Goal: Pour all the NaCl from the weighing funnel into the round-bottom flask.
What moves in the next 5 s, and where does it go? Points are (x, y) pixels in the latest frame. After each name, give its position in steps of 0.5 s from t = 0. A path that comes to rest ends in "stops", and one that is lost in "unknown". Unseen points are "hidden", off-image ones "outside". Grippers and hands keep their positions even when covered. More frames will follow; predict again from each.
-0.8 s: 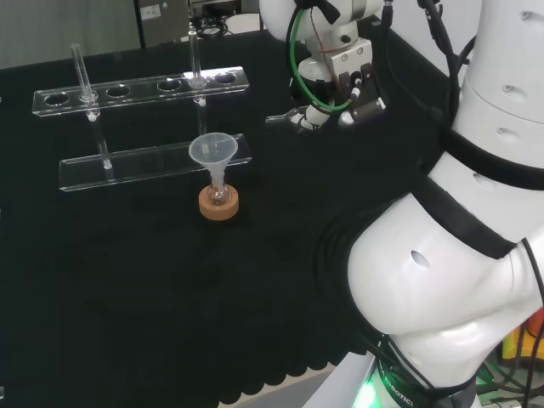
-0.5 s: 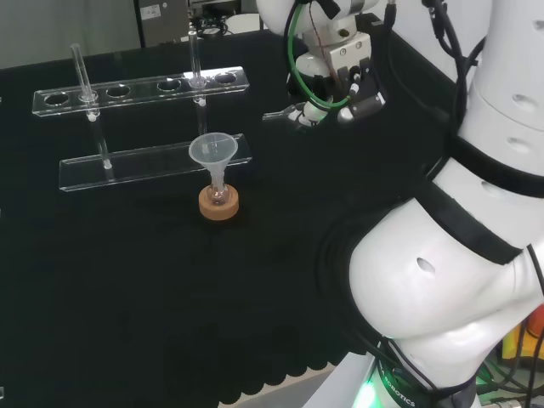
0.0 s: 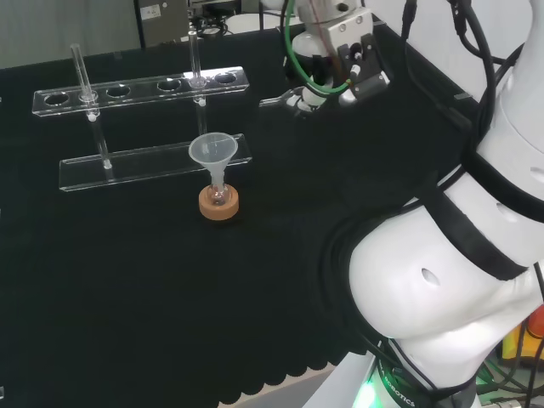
glass weighing funnel: (283, 99) (263, 112) (252, 119) (247, 125) (245, 126) (244, 126) (242, 126) (241, 126) (240, 127) stops
robot's hand: (304, 106) (284, 117) (274, 121) (271, 126) (266, 128) (265, 125) (264, 129) (262, 124) (261, 124) (259, 124) (254, 124)

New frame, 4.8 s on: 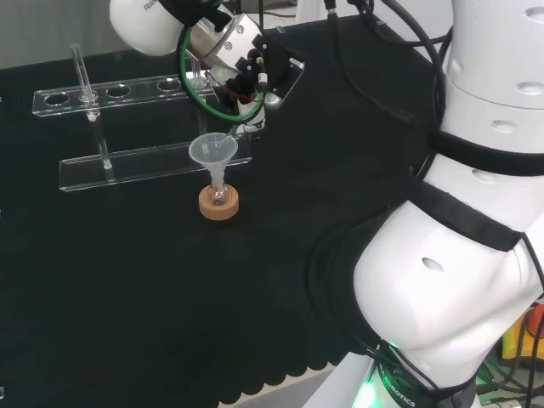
glass weighing funnel: (237, 127) (235, 126) (234, 126) (233, 126) (231, 126) (227, 125) (224, 125) (221, 125) (219, 125) (220, 126) (222, 121)
robot's hand: (258, 124) (252, 123) (253, 120) (251, 115) (250, 113) (244, 111) (240, 110) (239, 105) (236, 103) stops

